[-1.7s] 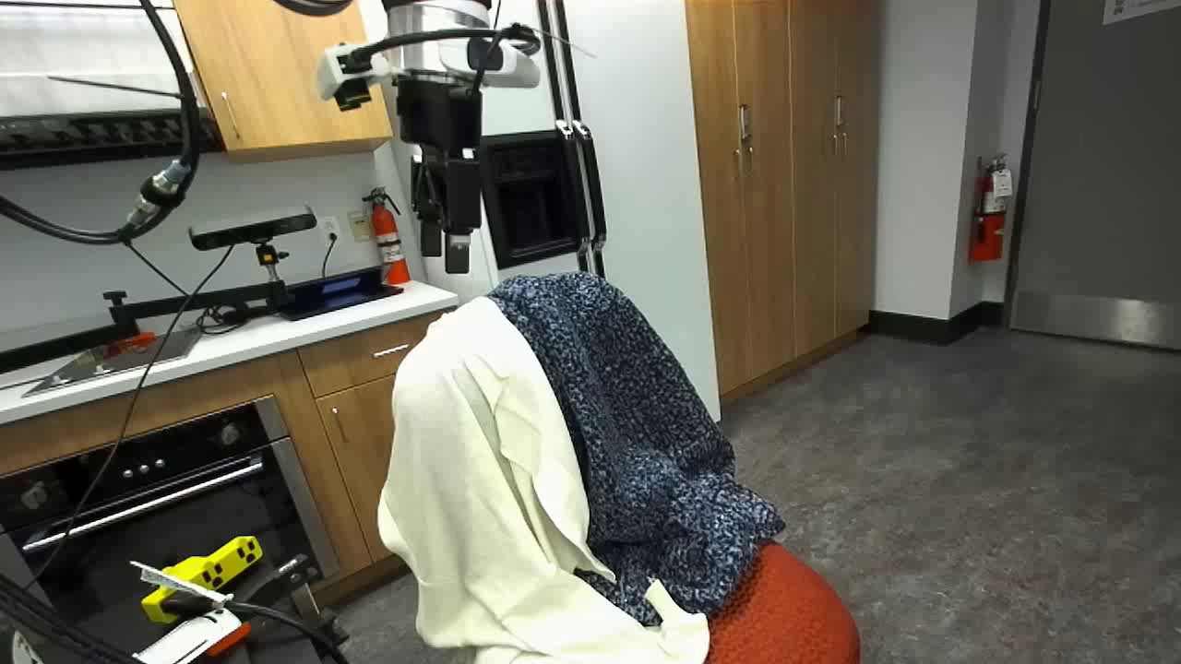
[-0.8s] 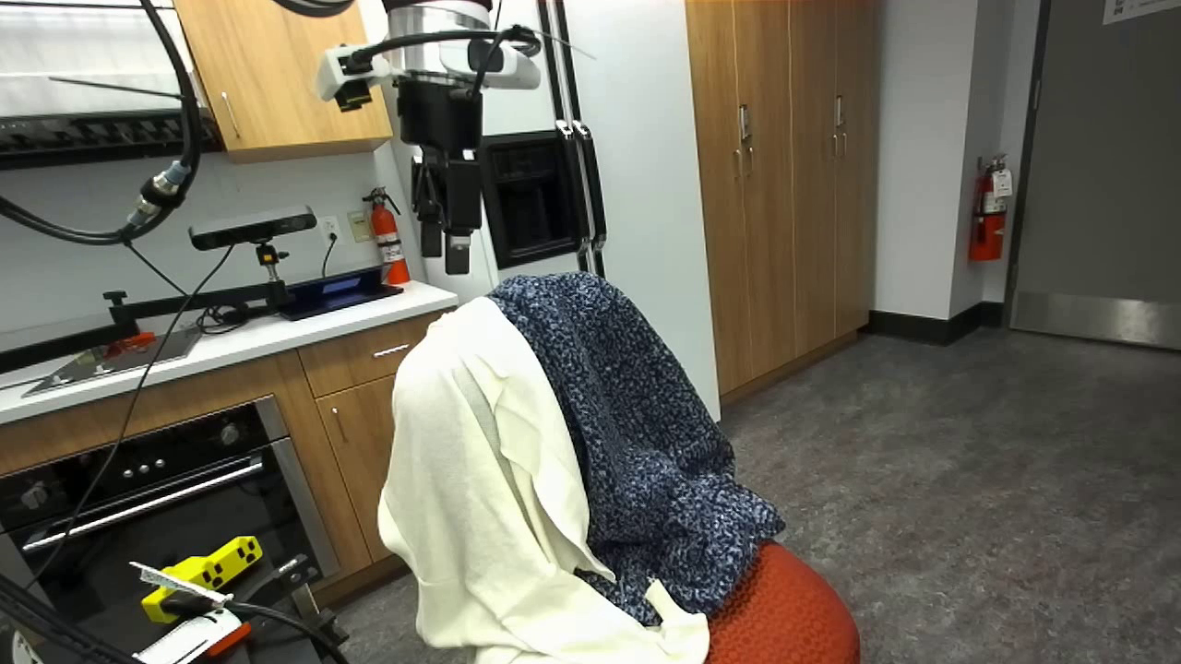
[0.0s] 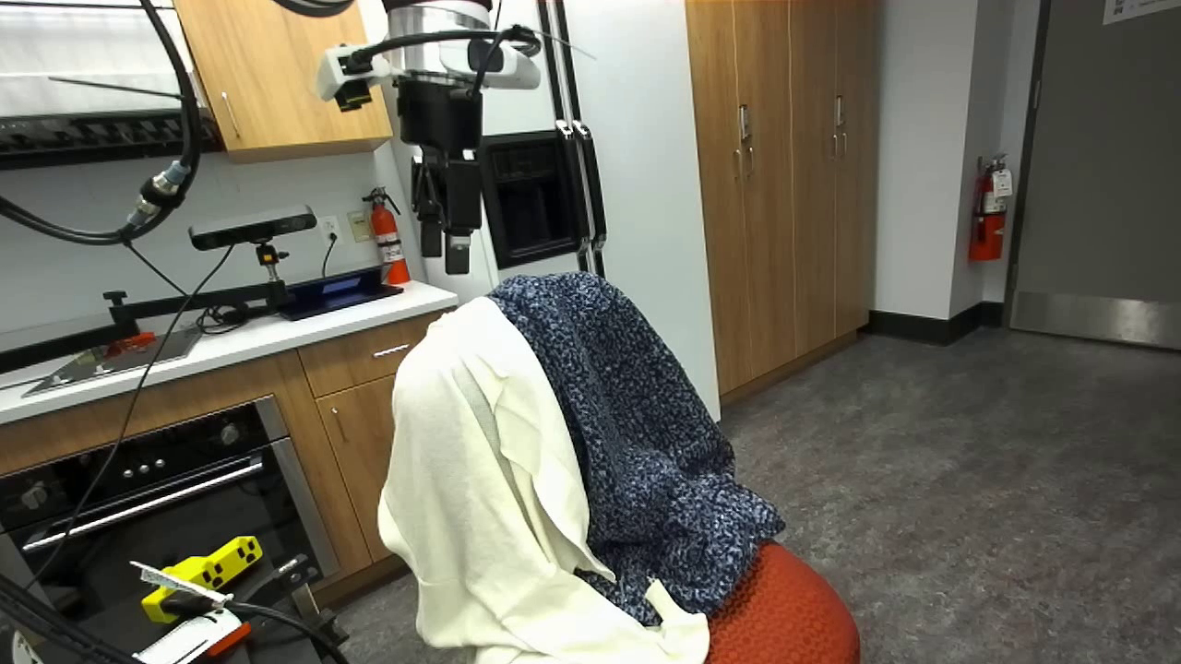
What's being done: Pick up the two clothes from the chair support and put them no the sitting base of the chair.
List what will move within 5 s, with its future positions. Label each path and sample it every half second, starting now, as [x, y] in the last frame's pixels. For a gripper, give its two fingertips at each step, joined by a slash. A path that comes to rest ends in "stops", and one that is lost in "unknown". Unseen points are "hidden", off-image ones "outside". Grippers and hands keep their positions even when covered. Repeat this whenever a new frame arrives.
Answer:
gripper: [459, 273]/[435, 259] [458, 273]/[435, 259] [465, 277]/[435, 265] [470, 249]/[425, 247] [457, 230]/[411, 232] [459, 241]/[412, 242] [459, 283]/[412, 282] [451, 311]/[405, 308] [462, 313]/[415, 312] [483, 313]/[438, 313] [498, 314]/[454, 315]

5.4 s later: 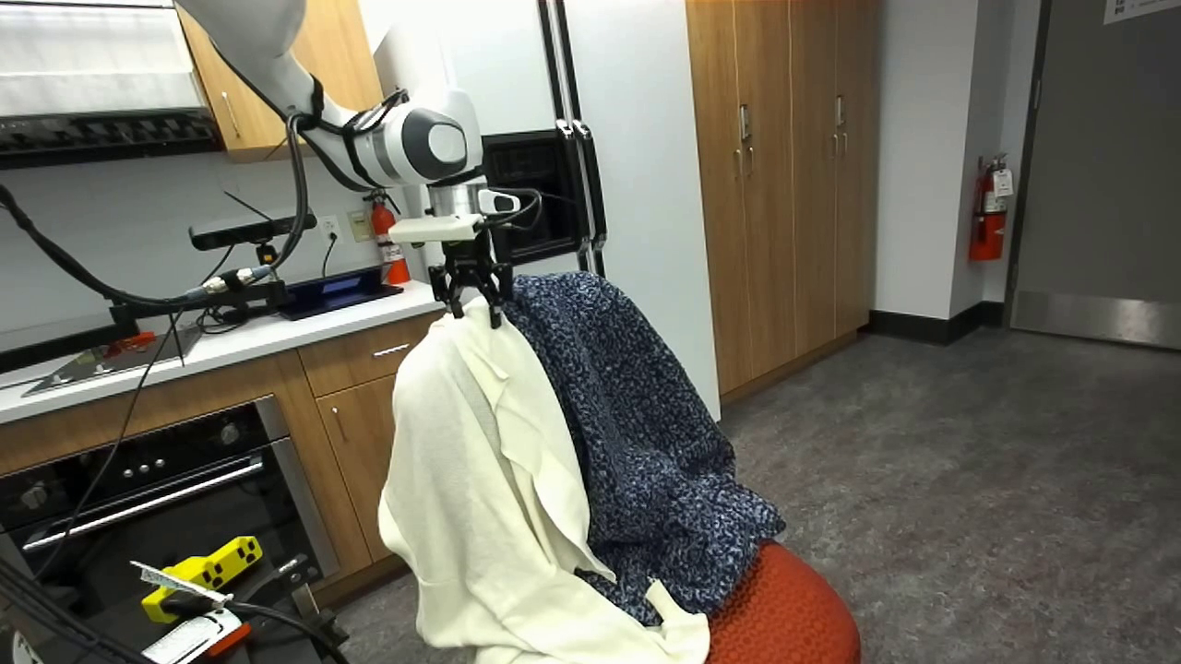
cream white garment: [502, 502] [504, 501] [500, 494] [493, 451] [498, 408] [520, 409] [551, 465] [583, 520] [569, 603] [563, 627] [563, 627]
dark blue knitted sweater: [626, 441] [627, 441] [629, 439] [627, 431] [629, 420] [635, 425] [640, 450] [646, 474] [660, 533] [664, 550] [664, 550]
gripper: [497, 327]/[464, 326] [488, 326]/[480, 326] [479, 295]/[474, 294] [473, 205]/[468, 205] [492, 127]/[487, 128] [529, 84]/[524, 84] [559, 54]/[554, 54] [543, 78]/[527, 78] [540, 98]/[500, 98] [563, 81]/[514, 92] [575, 73]/[522, 87]

